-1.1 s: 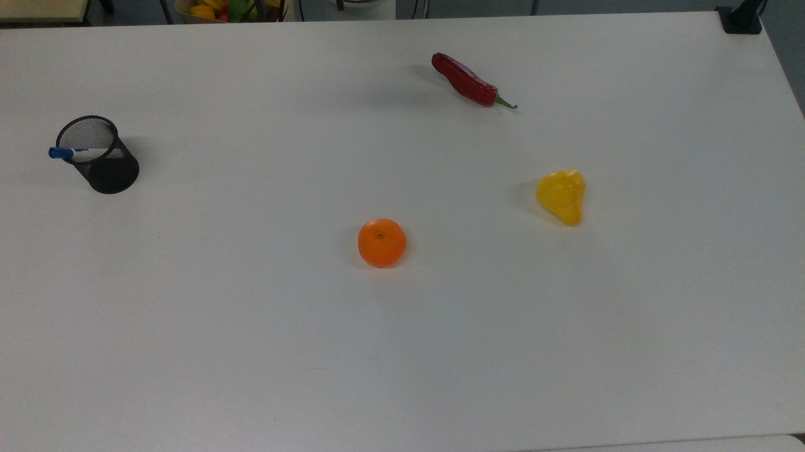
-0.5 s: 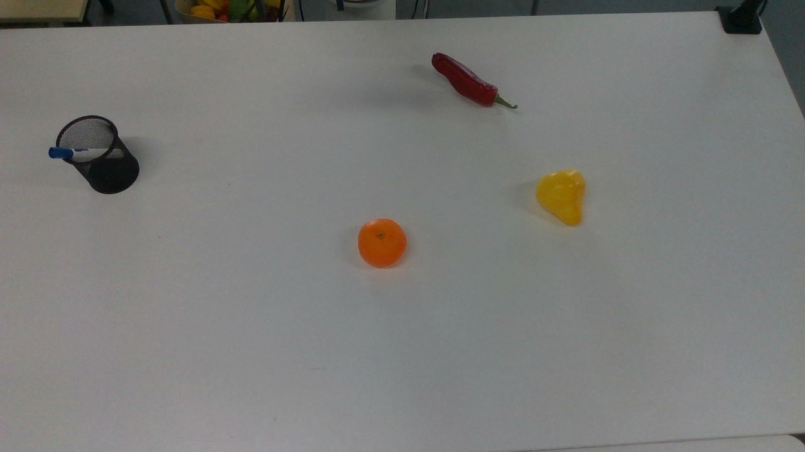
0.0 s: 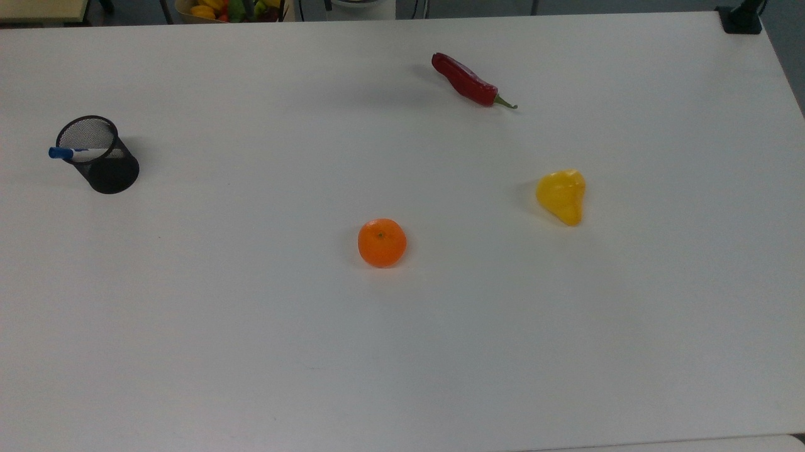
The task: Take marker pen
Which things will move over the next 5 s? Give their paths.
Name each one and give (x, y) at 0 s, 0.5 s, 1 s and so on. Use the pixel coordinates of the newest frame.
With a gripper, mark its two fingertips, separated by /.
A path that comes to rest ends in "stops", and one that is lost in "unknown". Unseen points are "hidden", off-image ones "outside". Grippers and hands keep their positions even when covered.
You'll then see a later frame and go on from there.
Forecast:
blue-capped white marker pen: (85, 153) (85, 153) (85, 153) (85, 153) (85, 153) (85, 153) (82, 151) (75, 146) (71, 144) (53, 129) (44, 99)
black mesh pen cup: (98, 154) (98, 154) (98, 154) (98, 154) (98, 154) (98, 154) (96, 153) (91, 150) (86, 145) stops
gripper: (255, 17)/(327, 12) (186, 19)/(259, 21) (119, 41)/(193, 52) (49, 71)/(119, 91) (29, 114)/(90, 136) (34, 131)/(81, 150) (34, 144)/(73, 160) (43, 156)/(67, 166) (48, 159)/(59, 163) (31, 148)/(43, 153) outside/(10, 106)

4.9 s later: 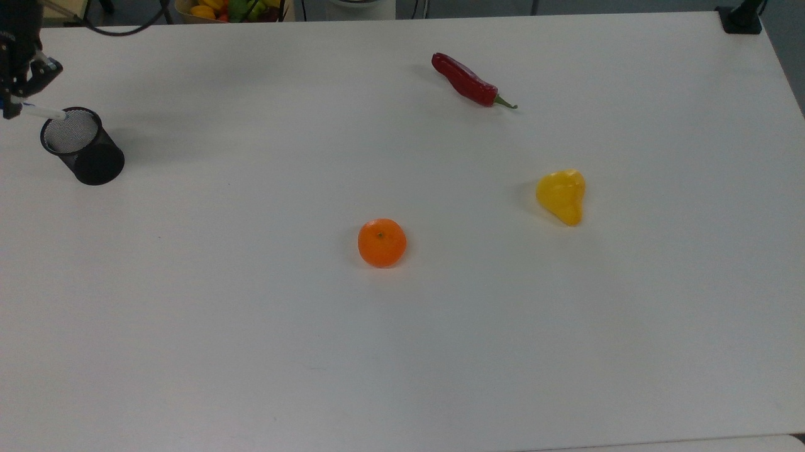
blue-capped white marker pen: (29, 109) (88, 70) (233, 70) (343, 82) (403, 108) (415, 130) (414, 142) (421, 151) (420, 162) stops
gripper: outside/(10, 121) (51, 73)/(64, 77) (242, 89)/(255, 90) (356, 113)/(368, 113) (410, 145)/(420, 144) (419, 170)/(430, 169) (417, 181)/(428, 180) (425, 190)/(435, 188) (406, 191)/(453, 184) (384, 161)/(441, 155) (338, 58)/(405, 58)

